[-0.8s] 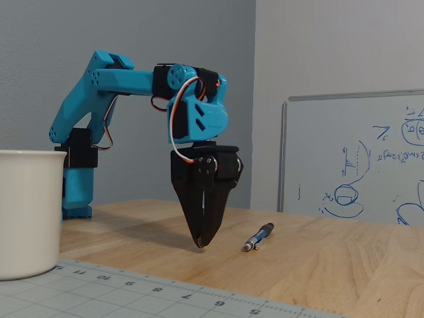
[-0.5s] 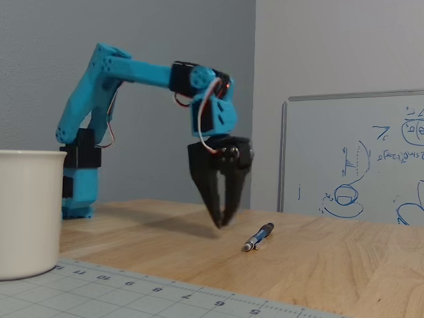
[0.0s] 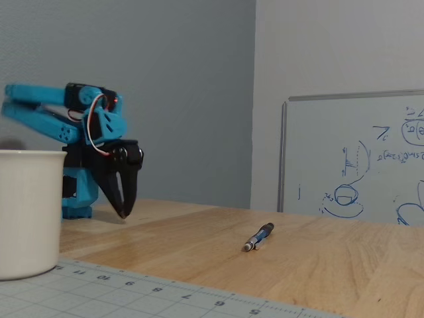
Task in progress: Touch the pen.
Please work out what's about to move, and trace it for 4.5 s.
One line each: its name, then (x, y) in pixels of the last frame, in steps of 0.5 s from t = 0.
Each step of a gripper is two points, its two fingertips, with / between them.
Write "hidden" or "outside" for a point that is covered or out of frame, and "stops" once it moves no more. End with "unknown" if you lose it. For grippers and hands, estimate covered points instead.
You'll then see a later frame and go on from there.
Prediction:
black robot gripper: (123, 218)/(126, 216) (133, 218)/(136, 215) (133, 218)/(136, 215) (154, 186)/(157, 182) (210, 175)/(213, 171) (248, 188)/(252, 183) (262, 208)/(266, 203) (268, 223)/(271, 218) (270, 229)/(274, 224) (270, 229)/(274, 224)

